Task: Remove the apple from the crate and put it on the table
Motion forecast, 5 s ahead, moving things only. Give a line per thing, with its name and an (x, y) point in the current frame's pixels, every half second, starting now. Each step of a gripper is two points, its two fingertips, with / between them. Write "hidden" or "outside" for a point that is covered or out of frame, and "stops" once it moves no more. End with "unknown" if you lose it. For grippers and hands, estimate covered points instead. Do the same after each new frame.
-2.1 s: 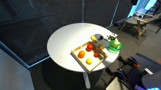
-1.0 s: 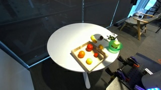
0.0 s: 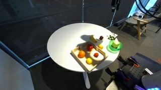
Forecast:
gripper: (118, 10)/(114, 12) (111, 16)/(107, 18) (107, 20)/(103, 23) (104, 21)/(99, 25) (104, 22)/(99, 25) (103, 24)/(98, 27) (99, 28)/(95, 31) (97, 33)/(93, 37) (94, 38)/(91, 42) (94, 41)/(91, 45) (93, 42)/(91, 46)

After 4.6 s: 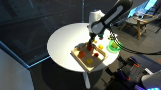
red apple: (90, 47) (90, 47) (90, 47) (90, 47) (90, 47) (90, 47) (90, 47) (90, 47) (91, 45) (94, 41) (96, 39)
gripper: (94, 41)/(91, 46) (93, 42)/(91, 47) (93, 43)/(90, 48) (93, 43)/(90, 48) (92, 43)/(90, 48) (92, 43)/(89, 48) (91, 45)/(89, 49) (91, 44)/(89, 48) (92, 42)/(90, 46) (95, 39)/(93, 42) (98, 37)/(95, 40)

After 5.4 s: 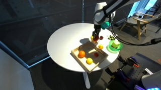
red apple: (96, 38) (94, 37) (92, 37) (92, 38) (93, 39) (94, 40) (93, 40) (92, 40) (93, 41) stops
gripper: (98, 36)/(94, 39) (96, 35)/(93, 37) (94, 36)/(90, 38) (94, 36)/(90, 38) (94, 36)/(91, 38) (94, 35)/(91, 38) (94, 36)/(90, 39) (93, 36)/(89, 38) (93, 36)/(89, 39) (95, 37)/(91, 40) (98, 36)/(93, 39)

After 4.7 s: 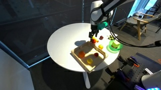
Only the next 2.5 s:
gripper: (96, 37)/(92, 40) (99, 36)/(94, 39) (101, 34)/(96, 37) (103, 32)/(98, 36) stops

